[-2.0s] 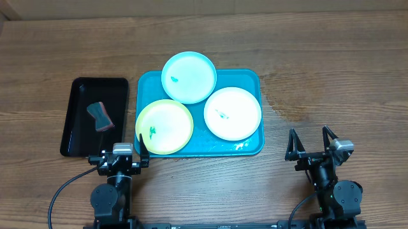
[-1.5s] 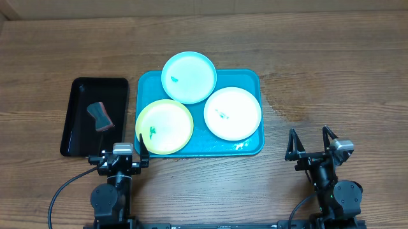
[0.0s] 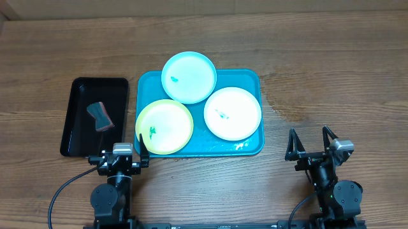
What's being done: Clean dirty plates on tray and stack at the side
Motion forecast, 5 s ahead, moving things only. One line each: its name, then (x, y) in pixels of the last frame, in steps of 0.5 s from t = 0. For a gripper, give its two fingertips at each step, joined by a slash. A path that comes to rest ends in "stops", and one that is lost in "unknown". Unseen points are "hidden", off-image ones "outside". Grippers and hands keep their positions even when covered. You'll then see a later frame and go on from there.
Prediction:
robot's left gripper: (103, 135)/(139, 135) (103, 135)/(139, 135) (103, 135)/(139, 135) (103, 135)/(139, 135) (103, 135)/(139, 135) (103, 135)/(139, 135) (103, 135)/(139, 135) (103, 135)/(139, 135) (106, 129)/(143, 131) (106, 117)/(148, 125) (87, 92)/(127, 88)
robot's right gripper: (292, 130)/(325, 128) (292, 130)/(325, 128) (292, 130)/(325, 128) (292, 130)/(325, 128) (292, 130)/(325, 128) (292, 130)/(325, 128) (285, 132)/(316, 127) (275, 142)/(293, 126) (283, 129)/(313, 115) (279, 112)/(312, 101) (271, 113)/(303, 103)

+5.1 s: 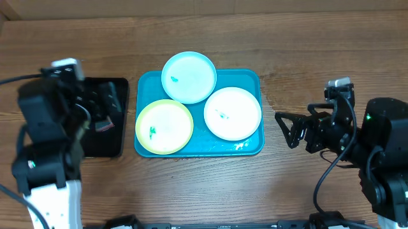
green and pink sponge: (100, 116) (100, 116) (100, 116) (96, 113) (88, 107) (81, 102) (89, 94) (115, 98) (139, 106) (145, 116) (152, 117)
robot's left gripper: (74, 93)/(113, 84) (71, 108)/(99, 90) (83, 122)/(99, 111) (91, 122)/(99, 116) (95, 120)/(95, 120) (79, 99)/(79, 99) (92, 98)/(92, 98) (113, 98)/(114, 98) (141, 110)/(142, 110) (145, 118)/(145, 118) (153, 117)/(153, 116)
robot's right gripper: (272, 116)/(305, 107) (271, 115)/(303, 115) (271, 111)/(303, 110) (268, 111)/(301, 108) (268, 110)/(300, 107) (267, 105)/(300, 102) (255, 105)/(270, 102) (216, 123)/(234, 116) (196, 121)/(208, 116) (192, 115)/(204, 111) (193, 121)/(202, 118)

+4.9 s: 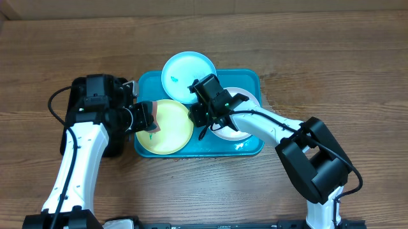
green and pink sponge: (151, 117) (157, 119) (163, 126) (162, 127) (167, 130) (165, 130) (140, 117) (118, 108) (109, 112) (101, 115) (96, 117)
yellow plate: (164, 127) (164, 127) (165, 127) (165, 128) (165, 128) (165, 128) (167, 127) (171, 124) (184, 110) (197, 96) (229, 85)
robot's left gripper: (151, 118)/(151, 117) (156, 120)/(157, 120) (161, 128)/(161, 128) (158, 130)/(158, 130) (150, 131)/(150, 131) (165, 137)/(165, 137) (136, 124)/(137, 124) (103, 106)/(103, 106) (92, 112)/(92, 111) (91, 113)/(92, 113) (94, 114)/(94, 114)
robot's right gripper: (195, 120)/(203, 117) (192, 125)/(197, 123) (195, 124)/(197, 124) (197, 123)/(197, 123) (197, 123)/(197, 123) (197, 123)/(197, 123) (197, 123)/(197, 123) (198, 111)/(198, 111) (181, 84)/(181, 84) (190, 80)/(190, 80) (291, 60)/(291, 60)

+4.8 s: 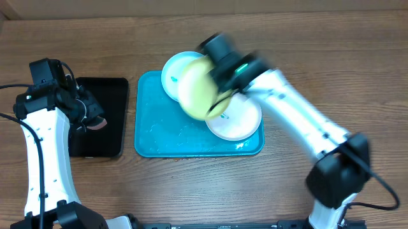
green and pink sponge: (96, 118) (97, 117) (98, 116) (99, 114) (100, 114) (100, 114) (101, 114) (102, 113) (126, 109) (154, 109) (170, 113)
yellow plate: (205, 88) (267, 82) (315, 77) (311, 79) stops
light blue plate: (189, 78) (189, 78) (189, 78) (189, 78) (189, 78) (187, 78) (180, 89) (173, 104) (170, 110) stops
robot's left gripper: (93, 114)/(93, 114) (95, 114)/(96, 114) (96, 114)/(96, 114) (97, 114)/(98, 114) (98, 115)/(99, 115) (98, 115)/(99, 115) (98, 115)/(98, 115) (100, 114)/(101, 114) (117, 111)/(117, 111) (158, 107)/(158, 107) (166, 116)/(166, 116)
robot's right gripper: (237, 71)/(237, 71) (350, 60)/(350, 60) (344, 86)/(348, 87) (289, 56)/(315, 59) (207, 71)/(231, 60) (217, 76)/(223, 73) (207, 90)/(207, 90) (194, 100)/(202, 93) (199, 102)/(199, 102) (201, 108)/(201, 108) (201, 109)/(201, 109)

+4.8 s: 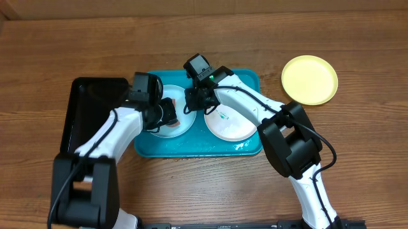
green and pink sponge: (171, 113) (169, 112) (167, 110) (161, 117) (137, 117) (104, 109) (119, 97) (150, 94) (159, 106) (159, 115) (166, 111)
light blue plate: (168, 111) (168, 112) (167, 112) (167, 113) (168, 107) (169, 96) (164, 100) (175, 107) (173, 115) stops
robot's left gripper: (168, 114)/(169, 114) (156, 119)/(156, 119) (155, 104)/(155, 104) (162, 119)/(162, 119) (143, 110)/(143, 110) (98, 102)/(98, 101) (117, 98)/(118, 98) (152, 95)/(152, 95) (159, 110)/(159, 109) (157, 118)/(157, 118) (168, 106)/(169, 106)
robot's right gripper: (201, 109)/(201, 109) (200, 110)/(200, 110) (200, 110)/(200, 110) (200, 110)/(200, 110) (200, 110)/(200, 110) (203, 90)/(203, 90) (198, 88)/(198, 88) (204, 101)/(204, 101) (203, 109)/(203, 109) stops

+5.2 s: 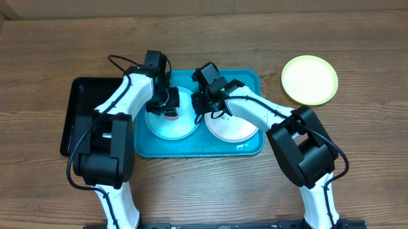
green and pink sponge: (170, 109) (152, 116) (148, 116) (151, 117) (151, 122) (150, 124) (154, 113) (165, 113) (155, 102) (138, 106) (121, 115)
light blue plate: (173, 113) (167, 117) (167, 118) (167, 119) (166, 120) (166, 120) (169, 116) (172, 115) (172, 115) (173, 113) (173, 111)
robot's left gripper: (169, 110)/(172, 109) (148, 118)/(148, 118) (143, 116)/(158, 113) (153, 114)/(153, 114) (162, 120)/(163, 120) (140, 125)/(140, 124) (159, 108)/(159, 108) (170, 112)/(170, 112) (163, 102)/(163, 102) (106, 101)/(106, 101) (98, 118)/(100, 116)

